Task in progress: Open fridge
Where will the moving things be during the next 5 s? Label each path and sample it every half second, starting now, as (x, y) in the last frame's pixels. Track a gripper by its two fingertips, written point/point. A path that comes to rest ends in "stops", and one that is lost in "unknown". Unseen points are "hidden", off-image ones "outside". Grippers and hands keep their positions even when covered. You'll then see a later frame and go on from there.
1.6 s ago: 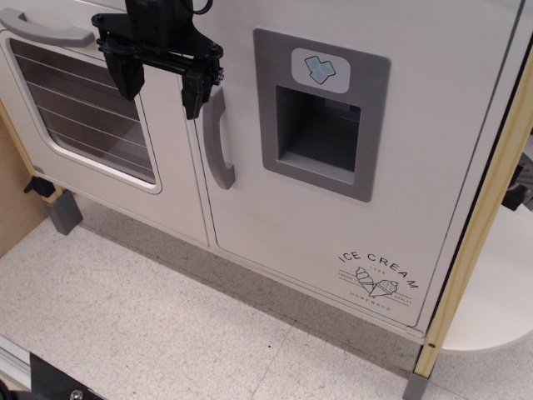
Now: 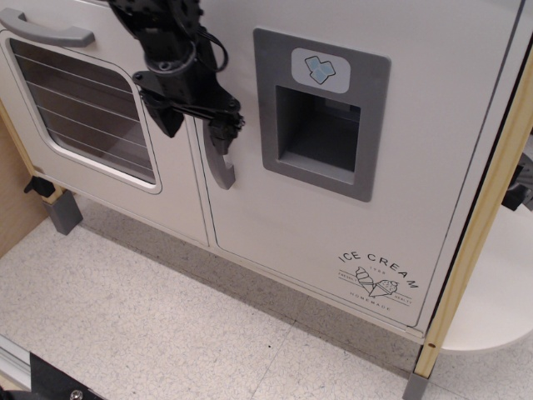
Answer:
white toy fridge door with grey handle: (341, 140) (337, 145) (332, 151) (326, 158) (329, 154) (332, 150) (333, 149) (333, 149) (329, 154) (319, 168) (309, 190)
black robot gripper: (171, 137)/(223, 153) (173, 151)/(214, 164) (176, 165)/(205, 175) (174, 181)/(194, 189) (97, 155)/(142, 165) (35, 102)/(100, 97) (23, 54)/(92, 30) (57, 33)/(121, 2) (80, 49)/(141, 22) (86, 81)/(148, 55) (101, 126)/(165, 101)

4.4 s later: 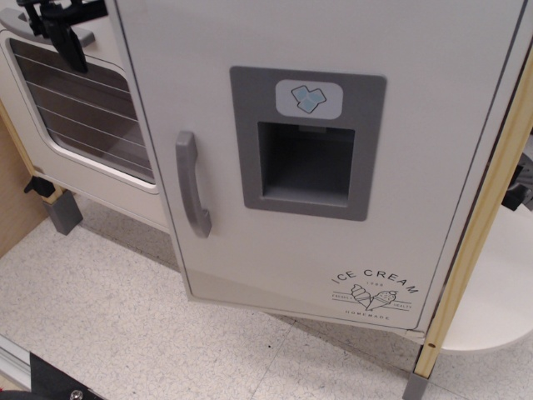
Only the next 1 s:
white toy fridge door with grey handle: (321, 163) (311, 186) (301, 208)
black robot gripper: (83, 72)/(145, 46) (98, 117)/(162, 92) (112, 162)/(179, 138)

